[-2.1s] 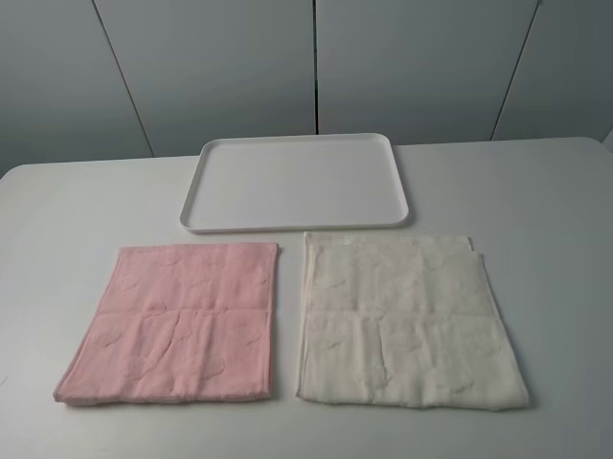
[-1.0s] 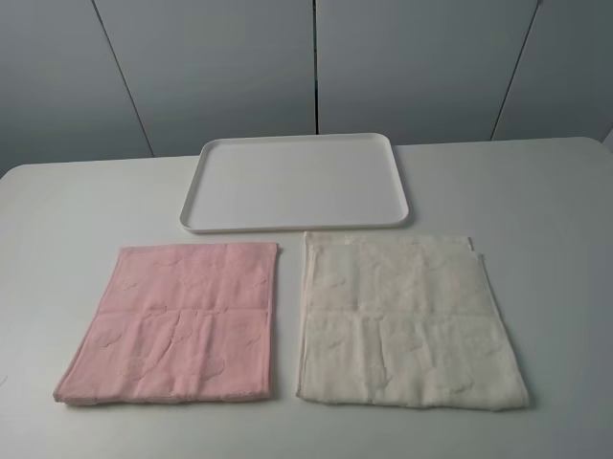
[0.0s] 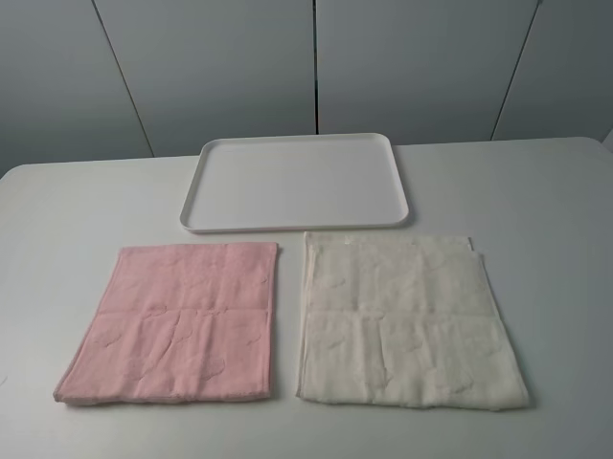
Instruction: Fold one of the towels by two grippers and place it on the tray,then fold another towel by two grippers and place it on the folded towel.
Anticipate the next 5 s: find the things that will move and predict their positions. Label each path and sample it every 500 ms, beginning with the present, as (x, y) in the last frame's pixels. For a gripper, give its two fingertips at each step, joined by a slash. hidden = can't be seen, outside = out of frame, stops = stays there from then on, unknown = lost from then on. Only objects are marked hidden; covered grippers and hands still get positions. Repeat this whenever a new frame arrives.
left gripper: outside outside outside outside (50, 240)/(9, 195) (154, 252)/(117, 202) (287, 331)/(269, 258) (298, 407)/(307, 320) (299, 432)/(308, 356) (309, 440)/(313, 369) (312, 438)/(315, 368)
right gripper: outside outside outside outside outside (589, 273)/(611, 215) (578, 284)/(611, 220) (579, 289)/(611, 225) (574, 304)/(611, 235) (569, 317)/(611, 245) (553, 333)/(597, 258)

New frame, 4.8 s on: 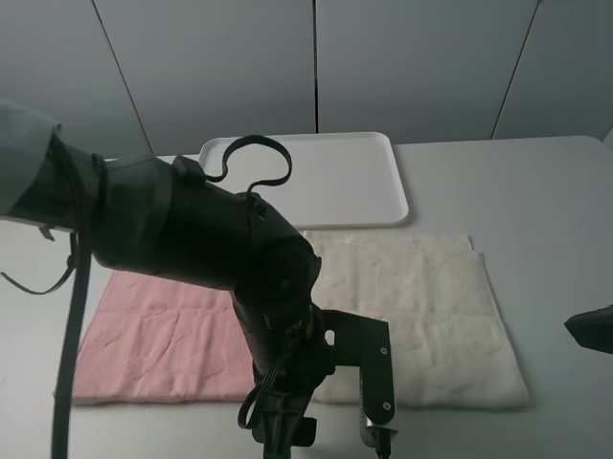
right gripper: (565, 324)/(611, 251) (539, 343)/(582, 267) (520, 356)/(540, 272) (504, 396)/(503, 304) (499, 441)/(485, 342) (491, 450)/(478, 357) (503, 454)/(484, 368) (511, 451)/(488, 375) (496, 423)/(484, 374) (482, 395)/(479, 372) (481, 394)/(479, 375)

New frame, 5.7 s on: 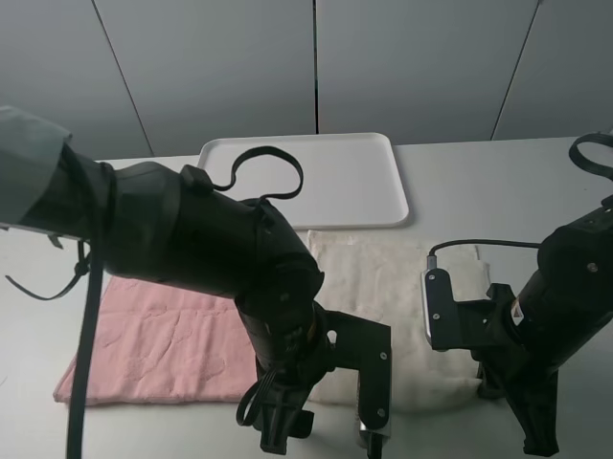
cream towel: (404, 322) (404, 323) (403, 329) (403, 331) (407, 317) (409, 297) (407, 288) (405, 279) stops
left gripper: (309, 430)/(314, 369) (310, 429)/(314, 377) (313, 409)/(315, 382) (318, 387)/(319, 378) (330, 359)/(330, 352) (342, 330)/(340, 324) (341, 303)/(339, 296) (330, 272)/(328, 263) (334, 290)/(320, 251) (330, 278)/(297, 240) (315, 252)/(263, 230)
right gripper: (481, 393)/(479, 379) (481, 394)/(479, 381) (479, 397)/(478, 386) (481, 393)/(481, 382) (492, 362)/(493, 353) (504, 317)/(506, 308) (503, 287)/(506, 279) (485, 268)/(488, 260) (457, 270)/(462, 253) (450, 265)/(468, 246) (459, 245)/(509, 235)

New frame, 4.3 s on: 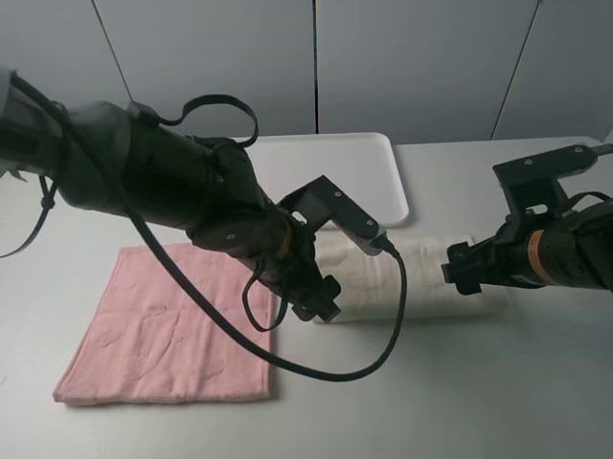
left gripper: (336, 290)/(312, 245) (322, 263)/(278, 235) (315, 256)/(262, 237) (317, 270)/(266, 252) (318, 281)/(268, 263) stops
right gripper: (445, 273)/(450, 251) (455, 254)/(491, 240) (457, 250)/(515, 241) (453, 262)/(521, 254) (449, 271)/(526, 264) (449, 285)/(523, 274) (454, 281)/(526, 273) (460, 269)/(529, 265) (458, 279)/(522, 276) (456, 285)/(511, 283) (456, 285)/(491, 280)

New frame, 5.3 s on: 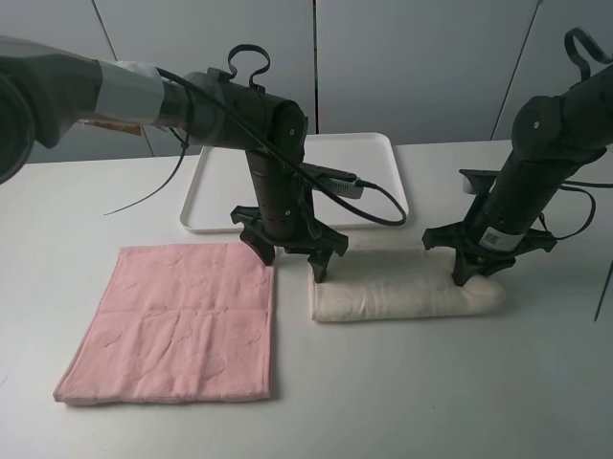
cream towel: (405, 283) (405, 283) (405, 278) (384, 273) (370, 273) (364, 270) (359, 271) (355, 273) (347, 270) (339, 267) (339, 267)
left gripper: (319, 282)/(269, 265) (319, 282)/(269, 265) (319, 282)/(269, 265) (319, 282)/(269, 265) (319, 282)/(269, 265) (319, 282)/(269, 265) (319, 282)/(269, 265) (321, 279)/(272, 262) (320, 248)/(269, 232) (320, 207)/(269, 194) (312, 180)/(261, 169)
right gripper: (459, 285)/(476, 276) (460, 285)/(475, 276) (461, 265)/(475, 257) (418, 252)/(432, 246) (393, 241)/(404, 239) (379, 229)/(388, 232) (363, 231)/(373, 236) (349, 236)/(357, 242) (347, 238)/(355, 244) (335, 224)/(350, 239) (328, 214)/(353, 238)

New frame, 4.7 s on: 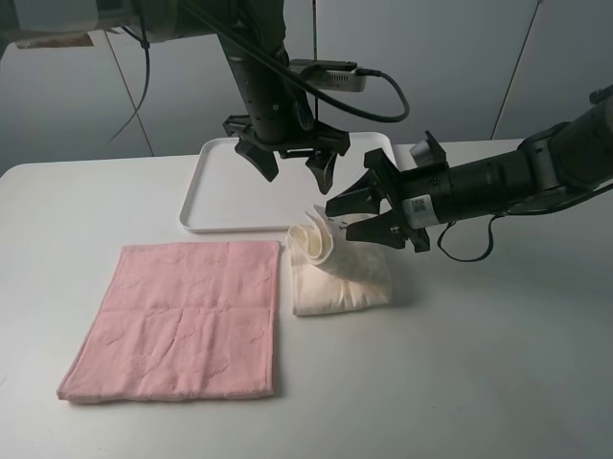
cream towel: (338, 266) (339, 268) (341, 269) (341, 270) (341, 269) (339, 270) (335, 271) (334, 272) (306, 216) (289, 179) (275, 147)
left gripper: (324, 193)/(272, 181) (304, 171)/(253, 160) (284, 148)/(234, 140) (259, 153)/(212, 144) (250, 169)/(204, 158) (247, 176)/(201, 164) (247, 177)/(201, 164) (246, 172)/(200, 160) (228, 128)/(179, 114) (220, 109)/(169, 95) (214, 98)/(162, 83)
right gripper: (326, 210)/(346, 234) (330, 217)/(358, 241) (335, 223)/(371, 247) (349, 227)/(390, 244) (362, 249)/(403, 262) (350, 263)/(395, 269) (345, 272)/(367, 267) (348, 273)/(362, 267) (315, 207)/(329, 201) (297, 168)/(310, 164) (283, 138)/(295, 135)

